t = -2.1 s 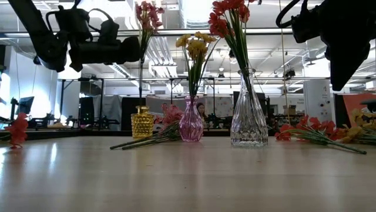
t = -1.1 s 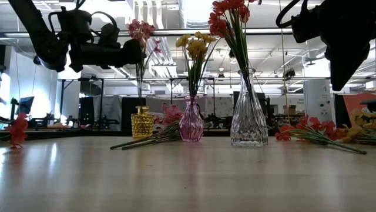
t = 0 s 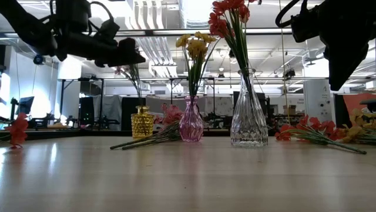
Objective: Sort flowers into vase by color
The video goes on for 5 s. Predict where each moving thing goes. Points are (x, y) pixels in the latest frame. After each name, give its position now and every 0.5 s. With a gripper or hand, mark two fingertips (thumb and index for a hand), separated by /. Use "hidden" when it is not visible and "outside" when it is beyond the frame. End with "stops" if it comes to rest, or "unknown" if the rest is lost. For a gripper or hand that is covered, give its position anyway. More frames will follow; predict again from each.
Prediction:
red flower bunch: (12, 132) (12, 132) (12, 132) (12, 132) (12, 132) (12, 132) (12, 132) (14, 132) (22, 121) (50, 72) (55, 29)
hand on the left: outside outside outside outside outside outside (132, 127)/(130, 132) (108, 126)/(106, 131) (89, 127)/(86, 132) (74, 128)/(72, 132) (69, 128)/(66, 132)
robot's left gripper: (136, 62)/(145, 61) (138, 66)/(145, 60) (112, 94)/(121, 82) (31, 90)/(44, 83) outside outside outside outside outside outside (75, 9)/(75, 8)
robot's right gripper: (335, 90)/(337, 94) (335, 90)/(337, 94) (327, 86)/(327, 92) (323, 83)/(321, 90) (325, 83)/(321, 90) (326, 83)/(321, 90) (349, 78)/(338, 87) (360, 75)/(345, 85) (352, 76)/(339, 85) (336, 68)/(326, 77) outside/(295, 21)

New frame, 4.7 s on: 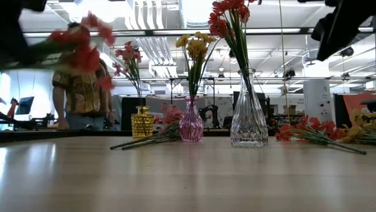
red flower bunch: (62, 52) (53, 19) (65, 23) (126, 21) (144, 21) (158, 25) (162, 24) (165, 24) (168, 24) (197, 23) (227, 22)
hand on the left: (69, 128)/(66, 132) (64, 126)/(60, 130) (32, 116)/(16, 113) (29, 118)/(15, 114) (37, 118)/(19, 114) (53, 119)/(43, 118) (84, 120)/(78, 123) (110, 119)/(106, 123) (136, 118)/(135, 124) (112, 121)/(110, 126) (87, 123)/(85, 128)
robot's left gripper: (33, 60)/(33, 60) outside outside outside outside outside outside outside outside outside outside
robot's right gripper: (332, 50)/(322, 64) outside outside outside outside outside outside outside outside outside outside

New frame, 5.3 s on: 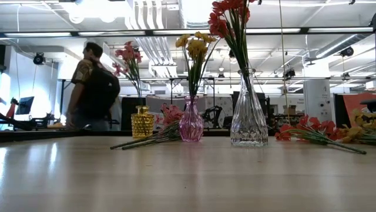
red flower bunch: (244, 21) (257, 22) (259, 25) (254, 26) (252, 28) (252, 30) (252, 32) (253, 34) (254, 36) (256, 38) (256, 39)
hand on the left: (73, 125)/(70, 129) (63, 125)/(64, 129) (54, 120)/(58, 125) (37, 125)/(35, 129) outside outside (69, 128)/(66, 133) (119, 129)/(116, 134) outside outside outside
robot's left gripper: outside (124, 8)/outside (124, 8)/outside (124, 8)/outside (124, 8)/outside (124, 8)/outside (124, 8)/outside (124, 8)/outside (124, 8)/outside (124, 8)/outside (137, 35)/(142, 27)
robot's right gripper: outside outside outside outside (246, 3)/(247, 3) (244, 7)/(245, 8) (243, 6)/(246, 9) (246, 12)/(251, 18) (248, 19)/(255, 28) (268, 12)/(272, 26) (334, 66)/(344, 76)

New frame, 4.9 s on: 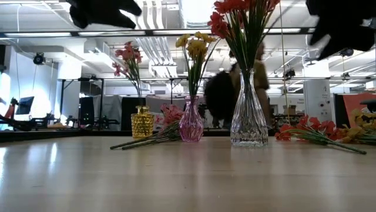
yellow flower bunch: (363, 130) (363, 130) (363, 130) (363, 130) (362, 130) (354, 128) (340, 105) (322, 58) (299, 20) (293, 7) hidden
red flower bunch: (315, 134) (315, 134) (315, 134) (315, 134) (315, 134) (312, 134) (307, 134) stops
robot's left gripper: (136, 26)/(141, 15) (136, 56)/(141, 55) (143, 54)/(143, 52) (149, 42)/(150, 41) (144, 44)/(146, 43) (144, 45)/(146, 43) (143, 47)/(146, 45) (151, 33)/(151, 27) (153, 24)/(152, 15) (155, 2)/outside outside
robot's right gripper: (313, 51)/(320, 64) outside outside outside outside outside outside (338, 62)/(339, 62) (299, 25)/(299, 25) outside outside

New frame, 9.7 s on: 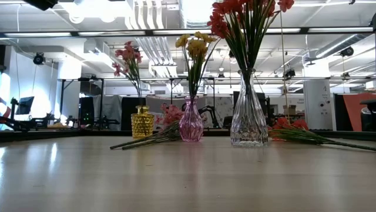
yellow flower bunch: hidden hidden (210, 5) (208, 4) (207, 6) (196, 11) (184, 16) (176, 21) (177, 27) (177, 27) (180, 31)
robot's left gripper: outside outside outside outside outside outside outside outside (181, 17)/(182, 16) (183, 33)/(184, 32) (187, 43)/(188, 43)

